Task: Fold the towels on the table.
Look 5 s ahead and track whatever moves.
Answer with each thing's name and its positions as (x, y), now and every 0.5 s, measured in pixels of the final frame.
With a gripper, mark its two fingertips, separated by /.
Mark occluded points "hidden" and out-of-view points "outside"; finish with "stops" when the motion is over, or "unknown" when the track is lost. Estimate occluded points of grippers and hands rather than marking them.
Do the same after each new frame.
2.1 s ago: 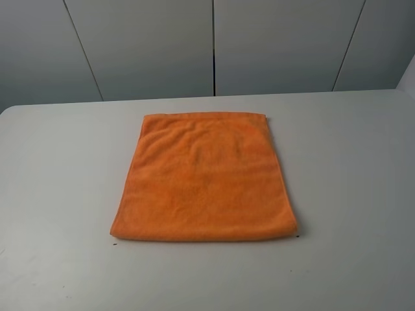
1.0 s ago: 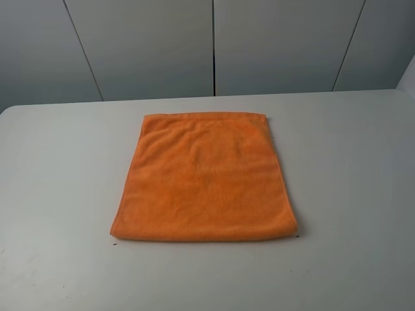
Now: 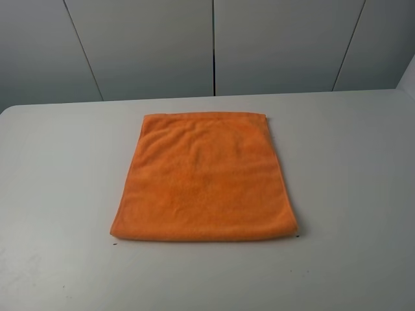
left gripper: outside outside (73, 137)/(66, 113) (101, 184)/(101, 146) (114, 215)/(119, 174) (121, 226)/(126, 185) (128, 225)/(130, 184) (132, 228)/(132, 188) (136, 231)/(135, 191) (135, 238)/(135, 198) (127, 249)/(132, 207)
right gripper: outside outside (339, 197)/(336, 168) (307, 225)/(304, 170) (286, 233)/(274, 177) (277, 241)/(263, 187) (280, 245)/(265, 193) (284, 249)/(267, 199) (281, 246)/(266, 199) stops

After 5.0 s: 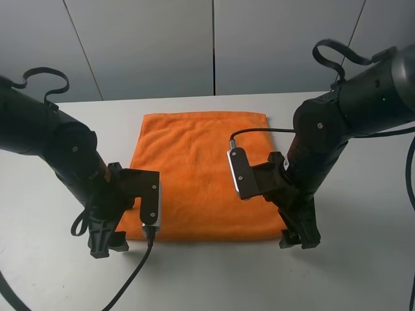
orange towel: (204, 176) (204, 176) (204, 176) (204, 178) (203, 178) (203, 175) (201, 162) (196, 153) (197, 151) (198, 146) (202, 143)
left gripper: (127, 249)/(132, 207) (128, 252)/(132, 210) (129, 250)/(133, 210) (133, 240)/(134, 218) (132, 230)/(133, 223) (126, 224)/(127, 217) (118, 188)/(119, 181) (114, 153)/(115, 147) (119, 142)/(121, 136) (122, 130)/(124, 125) (130, 128)/(132, 122)
right gripper: (281, 246)/(266, 200) (281, 249)/(266, 203) (282, 251)/(266, 206) (279, 244)/(271, 220) (275, 231)/(274, 222) (272, 213)/(271, 204) (267, 182)/(265, 174) (259, 147)/(258, 140) (254, 135)/(254, 129) (254, 129)/(255, 123) (258, 125)/(258, 119)

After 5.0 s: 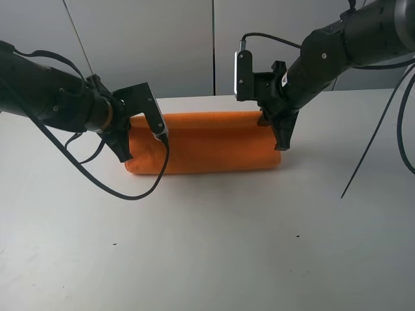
left gripper: (130, 128)/(132, 122) (137, 127)/(139, 122) (142, 127)/(144, 122) (141, 126)/(142, 117) (139, 124)/(139, 110) (120, 123)/(131, 120) (98, 128)/(126, 133) (95, 138)/(130, 138) (100, 148)/(134, 148) (102, 153)/(136, 153) (102, 153)/(136, 154)
right gripper: (258, 124)/(259, 119) (257, 132)/(257, 126) (257, 135)/(257, 130) (259, 135)/(255, 127) (263, 133)/(253, 124) (281, 112)/(255, 113) (290, 104)/(252, 109) (281, 121)/(245, 118) (281, 132)/(246, 126) (279, 140)/(245, 131) (278, 146)/(243, 135)

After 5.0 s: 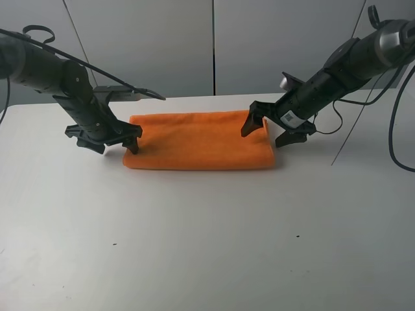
orange towel: (199, 141) (199, 141) (199, 141) (199, 142) (196, 143) (193, 144) (190, 146) (177, 137) (165, 138) (160, 141) (158, 142)
right gripper: (277, 146)/(243, 135) (286, 144)/(254, 132) (272, 143)/(245, 126) (260, 143)/(232, 129) (245, 143)/(227, 135) (230, 144)/(225, 140) (230, 144)/(224, 142) (197, 124)/(193, 120) (171, 126)/(167, 123) (161, 135)/(157, 132) (160, 141)/(155, 138)

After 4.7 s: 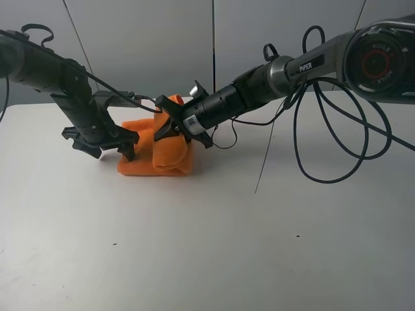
left gripper: (99, 158)/(132, 160) (96, 153)/(129, 157) (60, 100)/(101, 103) (24, 48)/(72, 49) (9, 32)/(60, 33) (1, 24)/(45, 25) outside outside outside outside outside
right gripper: (160, 142)/(155, 139) (159, 141)/(154, 137) (159, 139)/(142, 126) (158, 138)/(130, 116) (166, 122)/(134, 103) (198, 101)/(164, 88) (317, 58)/(273, 47) (404, 21)/(348, 14) outside outside outside

